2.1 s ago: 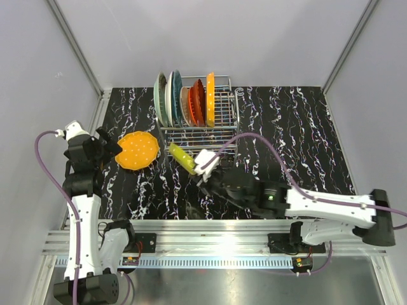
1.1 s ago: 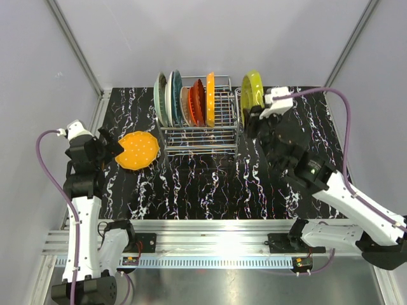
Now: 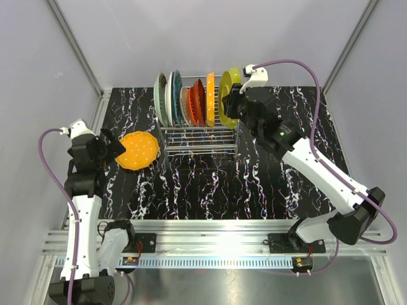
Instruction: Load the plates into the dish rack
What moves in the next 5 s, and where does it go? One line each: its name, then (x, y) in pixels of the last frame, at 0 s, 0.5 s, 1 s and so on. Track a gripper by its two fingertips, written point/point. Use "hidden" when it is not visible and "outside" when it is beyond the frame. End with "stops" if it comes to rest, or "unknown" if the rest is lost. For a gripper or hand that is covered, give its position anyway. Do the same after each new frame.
green dotted plate: (230, 98) (225, 100) (225, 98) (221, 99) stops
robot's left gripper: (97, 155)/(118, 142) (98, 155)/(119, 142) (98, 155)/(119, 142) (98, 155)/(120, 142) (98, 155)/(120, 142) (98, 155)/(120, 142) (101, 157)/(122, 144) (110, 168)/(129, 156) (114, 169)/(131, 155) (117, 173)/(131, 161) (124, 167)/(126, 165)
robot's right gripper: (224, 98)/(229, 98) (219, 100)/(224, 100) (218, 98)/(223, 98) (217, 97)/(225, 97) (215, 93)/(223, 93) (223, 84)/(236, 84) (236, 112)/(246, 110) (250, 148)/(260, 144) (248, 151)/(260, 147) stops

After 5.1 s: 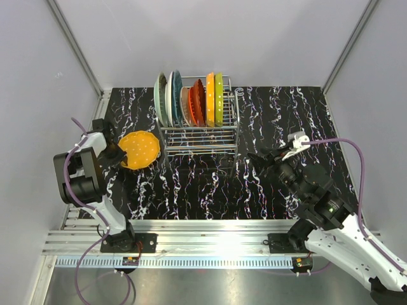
orange dotted plate: (138, 150) (137, 152) (136, 154) (135, 156) (133, 156) (132, 154) (131, 153) (131, 153) (135, 155) (141, 164) (162, 182)
robot's left gripper: (124, 167)/(126, 165) (121, 163)/(122, 162) (118, 162)/(118, 162) (117, 165)/(117, 165) (115, 164)/(115, 164) (115, 163)/(115, 163) (114, 161)/(114, 161) (114, 157)/(114, 157) (108, 160)/(119, 151) (101, 162)/(119, 148) (100, 163)/(118, 148)
robot's right gripper: (249, 153)/(260, 148) (238, 167)/(245, 159) (192, 203)/(195, 191) (158, 200)/(163, 184) (141, 192)/(146, 175) (134, 175)/(139, 158) (136, 168)/(138, 159) (136, 163)/(137, 159) (139, 166)/(140, 162) (146, 175)/(148, 171) (167, 191)/(170, 187)

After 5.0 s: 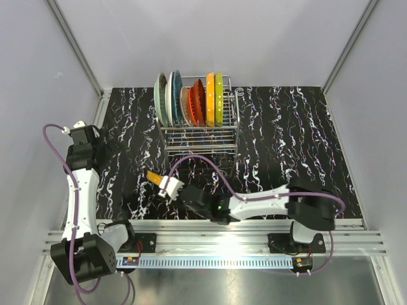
orange dotted plate: (163, 183) (193, 165) (234, 141) (262, 101) (242, 91) (234, 95) (234, 96) (233, 96) stops
robot's right gripper: (172, 191)/(175, 186) (197, 179)/(201, 175) (232, 153)/(238, 150) (260, 108)/(266, 108) (234, 101)/(240, 101) (227, 103)/(232, 103) stops

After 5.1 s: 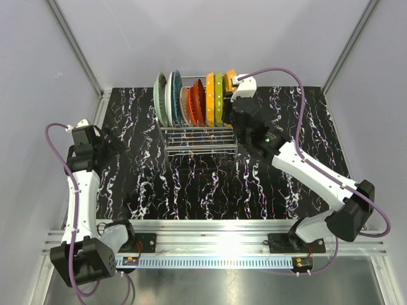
robot's right gripper: (224, 103)/(230, 102) (220, 103)/(227, 102) (221, 102)/(227, 101) (223, 97)/(228, 97) (222, 82)/(231, 83) (222, 77)/(231, 78) (223, 67)/(233, 69) (223, 63)/(233, 64) (223, 61)/(235, 62) (222, 66)/(235, 66) (227, 61)/(243, 61)

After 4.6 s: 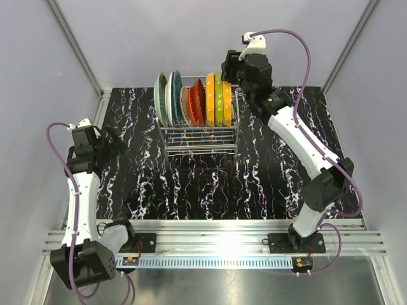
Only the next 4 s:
robot's left gripper: (106, 158)/(125, 145) (107, 158)/(126, 145) (107, 158)/(126, 145) (107, 158)/(126, 145) (106, 156)/(126, 144) (112, 149)/(134, 141) (113, 153)/(136, 147) (111, 153)/(134, 147) (110, 153)/(134, 147)
robot's right gripper: (223, 65)/(237, 65) (226, 64)/(242, 63) (220, 76)/(235, 75) (218, 71)/(234, 70) (219, 71)/(240, 70) (249, 105)/(272, 105) (264, 142)/(287, 145) (274, 141)/(296, 149) (279, 139)/(301, 149)

